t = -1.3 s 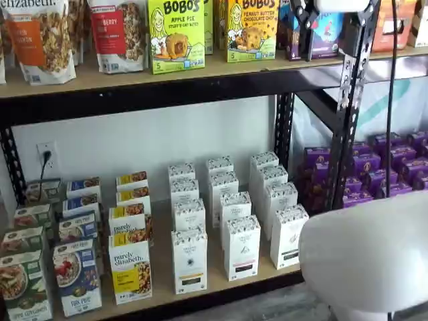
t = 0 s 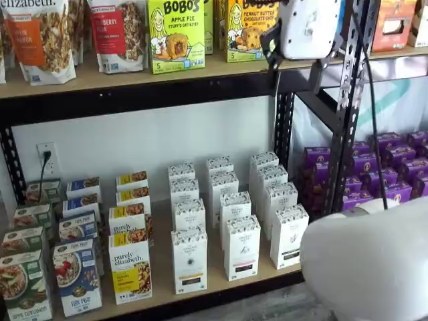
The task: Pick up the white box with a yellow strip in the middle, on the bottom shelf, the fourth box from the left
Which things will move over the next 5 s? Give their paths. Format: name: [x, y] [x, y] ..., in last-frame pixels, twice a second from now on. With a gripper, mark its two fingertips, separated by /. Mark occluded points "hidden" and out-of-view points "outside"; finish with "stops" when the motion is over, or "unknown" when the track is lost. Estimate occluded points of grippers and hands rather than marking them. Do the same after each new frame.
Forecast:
gripper: [273, 90]/[311, 89] [259, 114]/[295, 111] [245, 134]/[280, 128] [233, 147]/[266, 142] [226, 162]/[257, 156] [215, 178]/[244, 173] [203, 193]/[232, 188] [196, 205]/[224, 201] [196, 205]/[223, 199] [191, 209]/[218, 204] [189, 220]/[214, 215]

